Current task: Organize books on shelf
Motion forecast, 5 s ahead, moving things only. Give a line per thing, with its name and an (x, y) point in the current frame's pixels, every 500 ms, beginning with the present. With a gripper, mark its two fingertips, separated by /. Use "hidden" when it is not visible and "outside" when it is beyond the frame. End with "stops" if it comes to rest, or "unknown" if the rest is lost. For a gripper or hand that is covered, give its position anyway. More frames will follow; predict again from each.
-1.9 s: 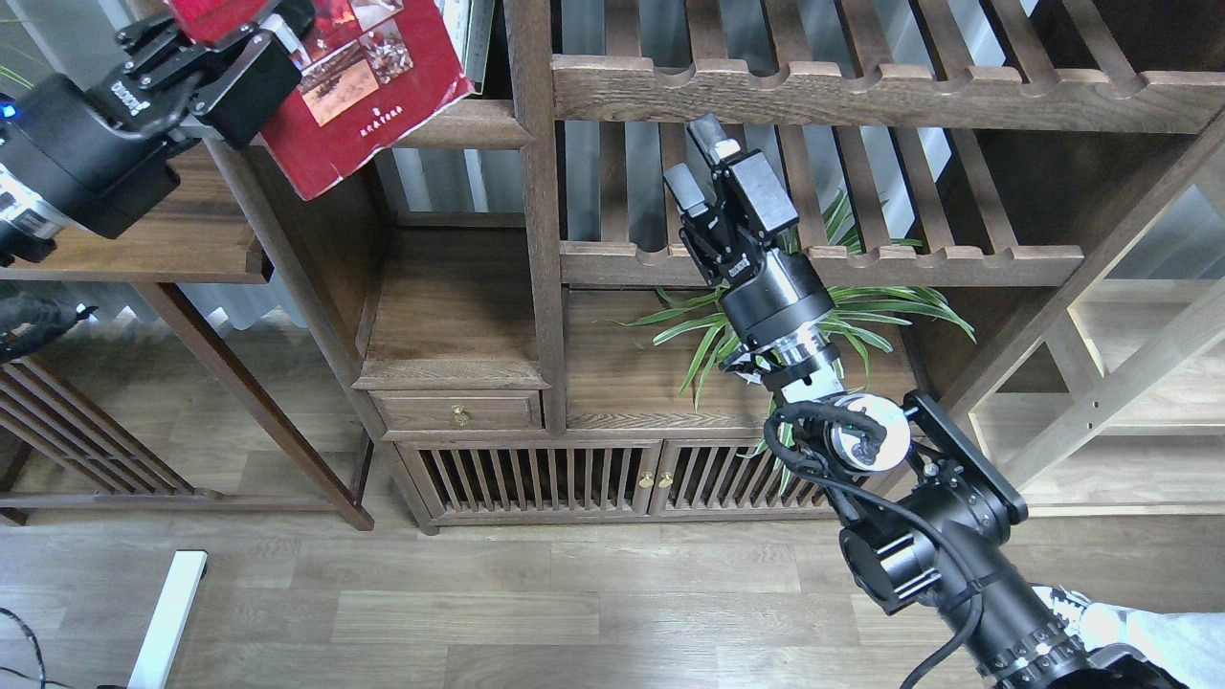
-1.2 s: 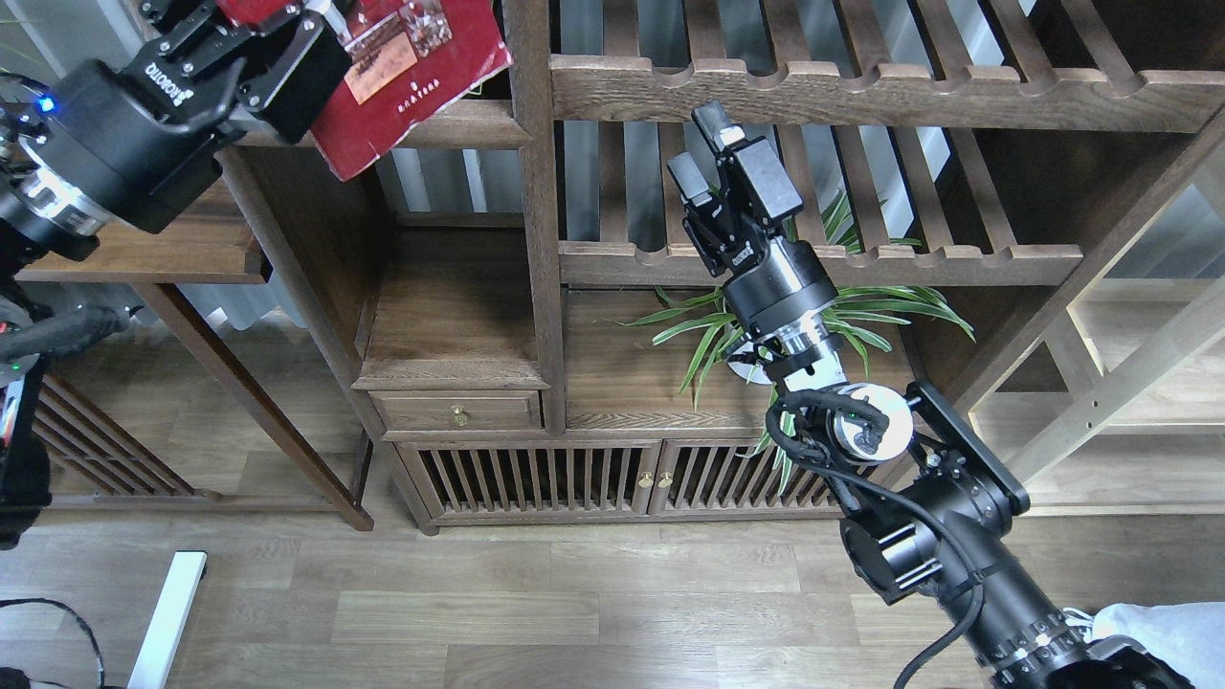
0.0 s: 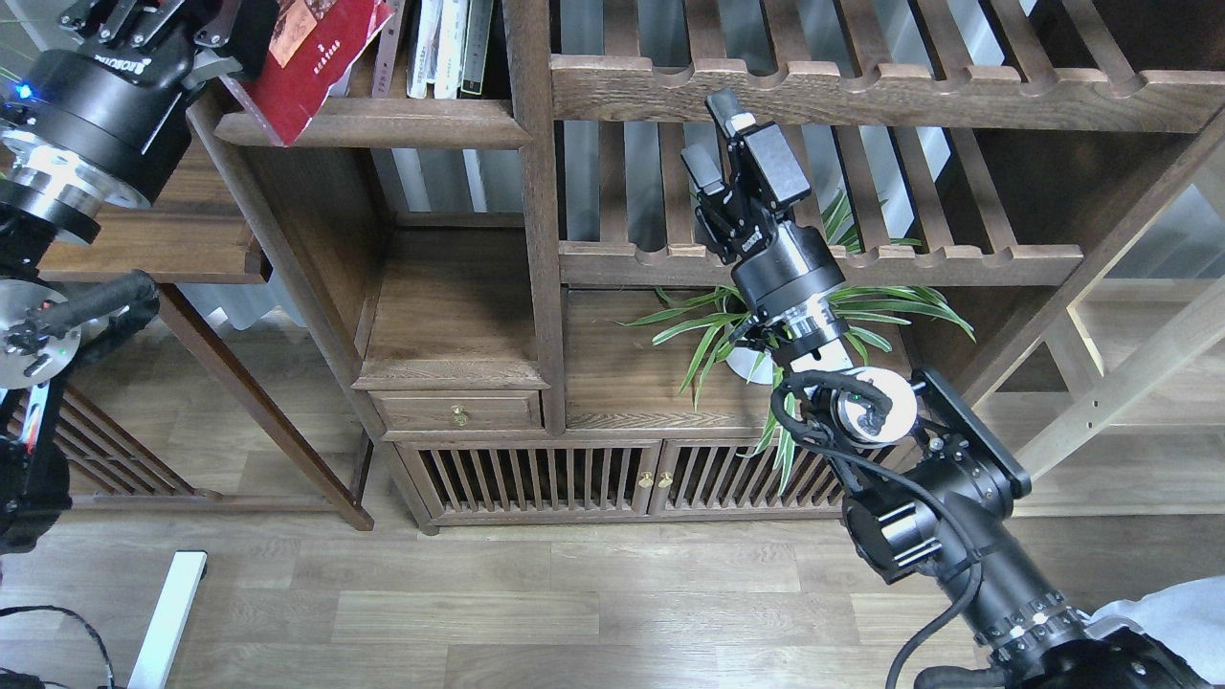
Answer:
red book: (293, 27) (251, 27) (236, 19) (243, 12) (257, 6) (280, 8) (294, 9) (303, 10) (303, 14) stops
robot's right gripper: (733, 112)/(653, 145) (744, 105)/(663, 137) (743, 101)/(662, 132) (747, 97)/(666, 126) (748, 97)/(667, 126) (749, 96)/(668, 124) (750, 94)/(669, 122) (758, 91)/(676, 118) stops

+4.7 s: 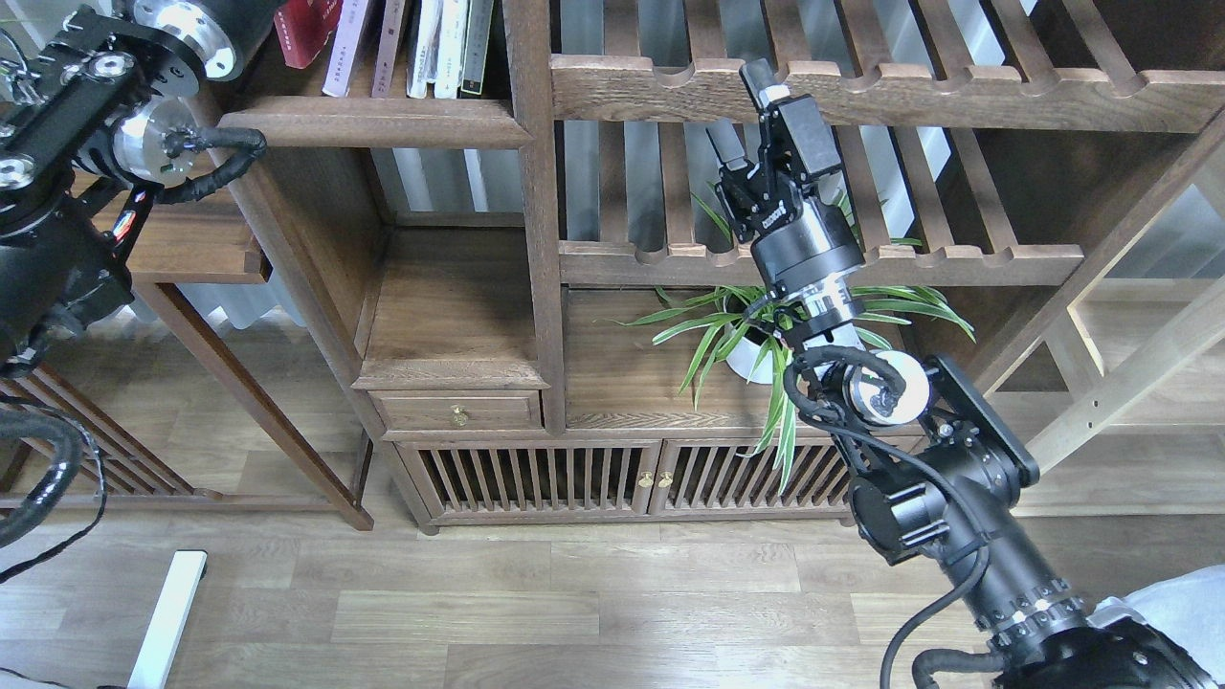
robot's right gripper: (761, 91)/(680, 116) (766, 89)/(684, 113) (767, 87)/(686, 111) (767, 86)/(685, 110) (768, 87)/(686, 111) (768, 87)/(686, 111) (766, 87)/(684, 112) (768, 85)/(686, 108) (766, 84)/(684, 106) (758, 69)/(674, 94) (756, 44)/(669, 71)

